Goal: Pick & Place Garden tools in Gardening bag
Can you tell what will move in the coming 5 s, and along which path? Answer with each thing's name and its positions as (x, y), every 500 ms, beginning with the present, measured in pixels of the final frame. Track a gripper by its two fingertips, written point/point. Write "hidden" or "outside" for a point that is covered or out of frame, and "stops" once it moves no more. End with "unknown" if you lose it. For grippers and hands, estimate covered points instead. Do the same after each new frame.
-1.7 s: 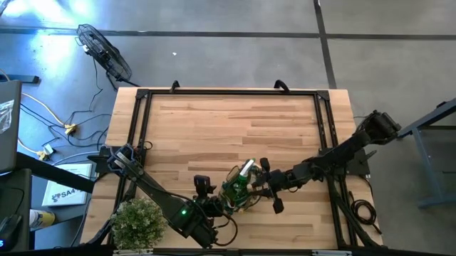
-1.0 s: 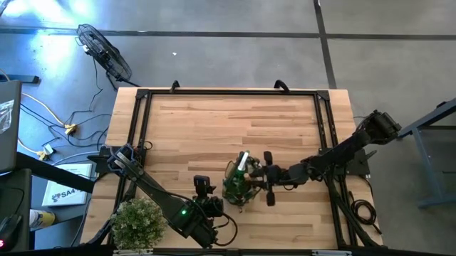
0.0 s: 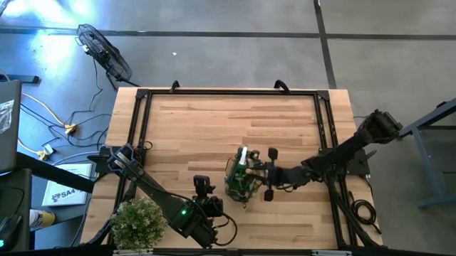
small trowel with wooden handle: (251, 176) (252, 180) (254, 181) (255, 180) (257, 181) stops
robot's right gripper: (247, 173)/(247, 170) (247, 182)/(247, 180) (250, 179)/(250, 176) (251, 180)/(251, 178) (251, 183)/(252, 178) (253, 186)/(254, 173) (258, 180)/(259, 166) (272, 168)/(273, 159) (280, 169)/(281, 161) (277, 161)/(276, 153) (273, 161)/(271, 155)

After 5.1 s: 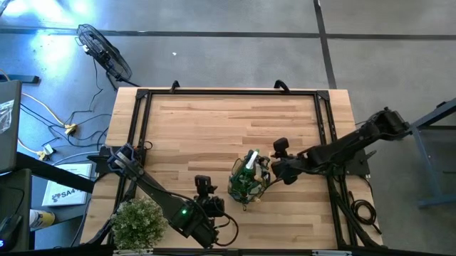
robot's right gripper: (272, 162)/(271, 156) (268, 163)/(267, 157) (269, 161)/(268, 155) (270, 165)/(269, 154) (272, 170)/(268, 158) (274, 171)/(266, 161) (270, 167)/(263, 157) (270, 169)/(263, 158) stops

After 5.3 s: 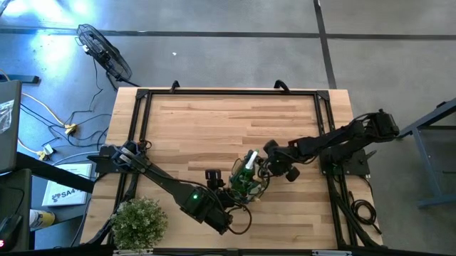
small trowel with wooden handle: (261, 177) (266, 170) (272, 164) (275, 163) (273, 169) (267, 171) (261, 171) (255, 167) (249, 162) (237, 163) (227, 171)
robot's left gripper: (225, 184)/(225, 193) (225, 184)/(226, 193) (218, 181)/(219, 190) (210, 178)/(210, 187) (208, 174)/(209, 183) (214, 174)/(215, 183) (218, 176)/(221, 186) (220, 177)/(223, 188) (219, 183)/(221, 195) (216, 215)/(215, 230) (209, 184)/(211, 195)
robot's right gripper: (274, 167)/(270, 162) (274, 165)/(273, 163) (282, 161)/(281, 159) (282, 157)/(282, 155) (273, 164)/(273, 161) (269, 176)/(269, 173) (267, 168)/(267, 166) (266, 155)/(266, 154) (250, 159)/(250, 159) (237, 159)/(237, 160) (227, 167)/(227, 168)

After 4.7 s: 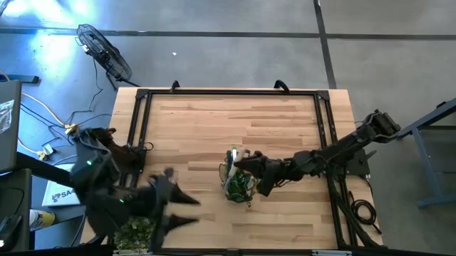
small trowel with wooden handle: (232, 167) (224, 173) (222, 176) (219, 179) (219, 180) (219, 180) (219, 180) (219, 178) stops
robot's left gripper: (205, 203)/(204, 218) (221, 177)/(225, 185) (222, 155)/(228, 159) (223, 156)/(229, 162) (227, 157)/(232, 164) (227, 155)/(233, 162) (228, 155)/(234, 162) (231, 159)/(233, 161) stops
robot's right gripper: (234, 163)/(234, 164) (223, 170)/(224, 172) (222, 165)/(222, 167) (222, 167)/(222, 169) (222, 167)/(222, 169) (222, 167)/(222, 169) (222, 166)/(222, 168) (222, 165)/(222, 167) (222, 165)/(222, 168) (224, 165)/(225, 168) (226, 165)/(227, 167)

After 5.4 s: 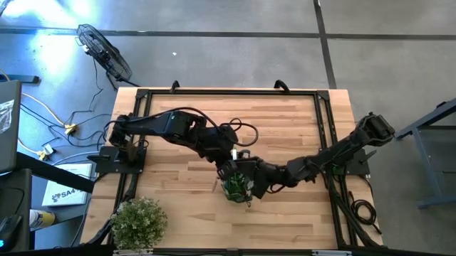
small trowel with wooden handle: (218, 176) (209, 187) (201, 198) (192, 209) (195, 203) (198, 197) (200, 191) (213, 184) (214, 173) (186, 141) (175, 141)
robot's left gripper: (232, 160)/(233, 163) (231, 164)/(232, 167) (212, 178)/(213, 182) (196, 204)/(198, 209) (197, 203)/(199, 207) (199, 202)/(200, 206) (206, 186)/(208, 189) (217, 178)/(219, 181) (222, 169)/(223, 172) (192, 134)/(194, 137) (165, 125)/(167, 128)
robot's right gripper: (231, 162)/(231, 164) (242, 154)/(243, 150) (243, 160)/(247, 152) (252, 172)/(258, 161) (257, 186)/(263, 174) (259, 199)/(263, 186) (260, 202)/(264, 188) (260, 204)/(264, 190) stops

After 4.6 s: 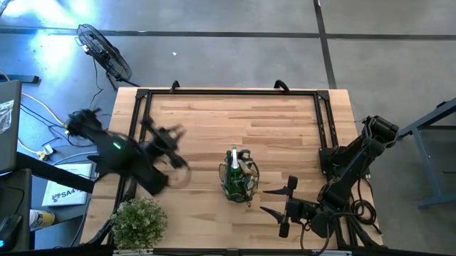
small trowel with wooden handle: (180, 133) (174, 143) (174, 158) (178, 169) (180, 167) (183, 164) (198, 160) (212, 163) (217, 167) (224, 169) (228, 171)
robot's left gripper: (184, 126)/(186, 130) (166, 129)/(168, 132) (173, 148)/(174, 151) (178, 170)/(178, 174) (176, 168)/(175, 171) (175, 155)/(174, 158) (193, 153)/(193, 156) (211, 157)/(211, 161) (215, 158)/(216, 161) (223, 161)/(223, 164) (229, 168)/(229, 171)
robot's right gripper: (260, 207)/(263, 193) (258, 205)/(261, 191) (253, 203)/(255, 189) (253, 203)/(255, 190) stops

